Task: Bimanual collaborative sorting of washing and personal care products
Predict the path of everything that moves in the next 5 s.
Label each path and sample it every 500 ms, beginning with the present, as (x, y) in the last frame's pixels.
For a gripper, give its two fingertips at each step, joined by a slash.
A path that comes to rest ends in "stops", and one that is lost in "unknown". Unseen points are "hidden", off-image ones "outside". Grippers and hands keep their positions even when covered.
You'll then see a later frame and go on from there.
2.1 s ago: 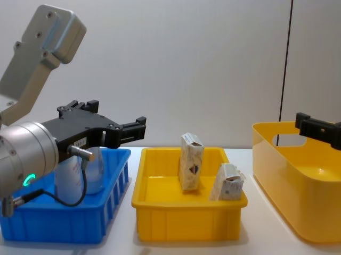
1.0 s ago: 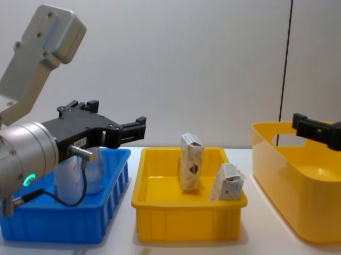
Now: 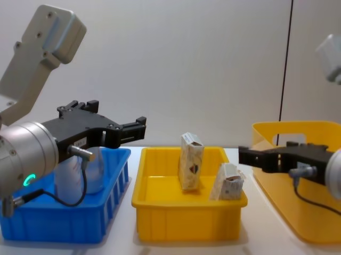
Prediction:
small white patterned carton: (225, 193) (225, 193) (225, 193) (224, 193) (221, 193) (219, 187) (217, 171) (215, 155) (237, 132) (276, 103) (299, 105)
right gripper: (242, 155)/(290, 148) (226, 164)/(271, 157) (209, 172)/(253, 166) (197, 176)/(239, 170) (191, 179)/(230, 173) (193, 176)/(225, 169) (196, 161)/(223, 156) (200, 147)/(221, 143) (224, 124)/(243, 121) (262, 96)/(281, 93) (287, 97)/(307, 94)

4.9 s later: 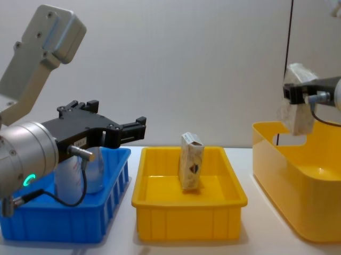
small white patterned carton: (298, 99) (303, 126) (292, 180) stops
left gripper: (94, 107)/(142, 127) (94, 107)/(142, 127) (94, 107)/(142, 127) (85, 106)/(133, 125) (75, 105)/(124, 124) (56, 114)/(105, 129) (34, 127)/(83, 136) (34, 138)/(81, 145) (41, 148)/(85, 154) (47, 153)/(85, 157) (57, 152)/(81, 155)
right gripper: (286, 92)/(305, 89) (293, 117)/(312, 113) (285, 125)/(324, 120) (277, 118)/(318, 112) (269, 111)/(312, 104) (266, 108)/(311, 101) stops

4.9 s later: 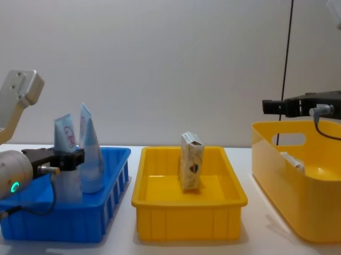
blue and white tube with red logo: (67, 168) (67, 161) (68, 134) (105, 105) (141, 76) (172, 52) (187, 46) (202, 39) (205, 37) stops
left gripper: (54, 153)/(82, 156) (65, 144)/(78, 146) (67, 116)/(80, 118) (103, 86)/(116, 88) (140, 56)/(152, 58) (171, 31)/(184, 32) (187, 24)/(200, 25) (202, 17)/(215, 18) (206, 16)/(219, 16) stops
right gripper: (265, 107)/(310, 100) (265, 107)/(310, 100) (265, 107)/(310, 100) (265, 107)/(310, 100) (265, 107)/(310, 100) (264, 107)/(308, 100) (255, 107)/(297, 99) (247, 108)/(287, 97) (226, 105)/(262, 92) (206, 101)/(240, 85) (194, 93)/(226, 78)

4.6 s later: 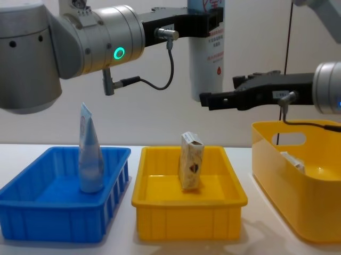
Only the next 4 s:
blue and white tube with red logo: (206, 37) (206, 37) (205, 38) (206, 38) (209, 39) (237, 37) (272, 50) (303, 79) (320, 111)
left gripper: (207, 15)/(220, 15) (207, 15)/(220, 15) (207, 15)/(220, 15) (206, 14)/(222, 15) (195, 13)/(233, 16) (190, 12)/(237, 17) stops
right gripper: (202, 100)/(236, 83) (192, 91)/(224, 76) (181, 82)/(212, 69) (183, 75)/(209, 64) (196, 69)/(221, 59) (226, 64)/(249, 56) (262, 73)/(285, 67) (295, 94)/(318, 88) (308, 119)/(330, 112)

